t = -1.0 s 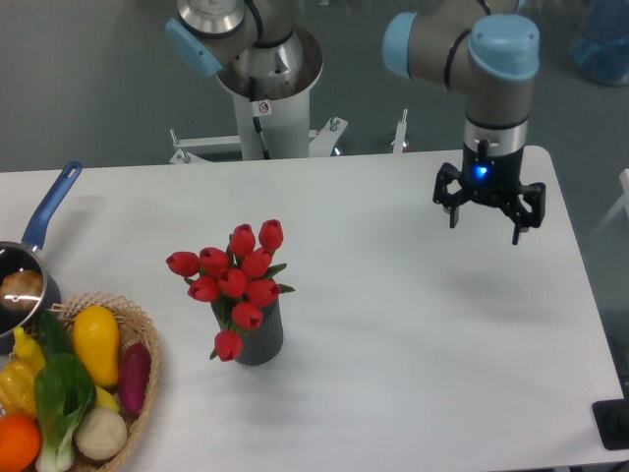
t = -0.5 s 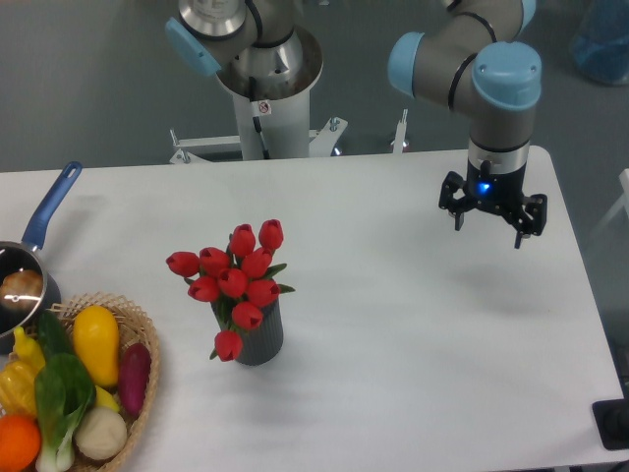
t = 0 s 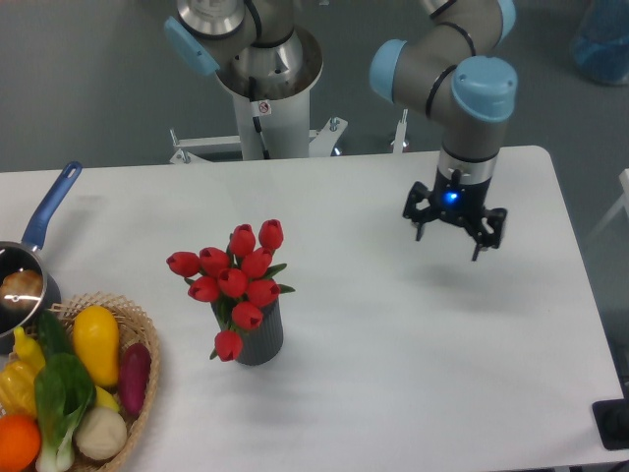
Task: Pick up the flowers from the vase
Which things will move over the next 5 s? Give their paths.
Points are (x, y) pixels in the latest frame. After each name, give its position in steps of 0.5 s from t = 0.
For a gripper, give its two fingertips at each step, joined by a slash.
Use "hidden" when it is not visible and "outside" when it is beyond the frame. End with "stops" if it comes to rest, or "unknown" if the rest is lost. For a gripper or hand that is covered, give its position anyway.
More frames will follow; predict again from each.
red tulip bouquet: (234, 286) (234, 286) (232, 286) (229, 285) (227, 285) (244, 279) (249, 251) (243, 207) (266, 155) (376, 147) (470, 205)
gripper: (470, 254)/(418, 237) (412, 269)/(364, 245) (334, 275)/(286, 245) (271, 278)/(225, 239) (249, 282)/(224, 259) (252, 264)/(252, 264) (248, 242)/(248, 242) (241, 198)/(241, 198) (263, 152)/(263, 152) (350, 144)/(350, 144) (439, 194)/(439, 194)

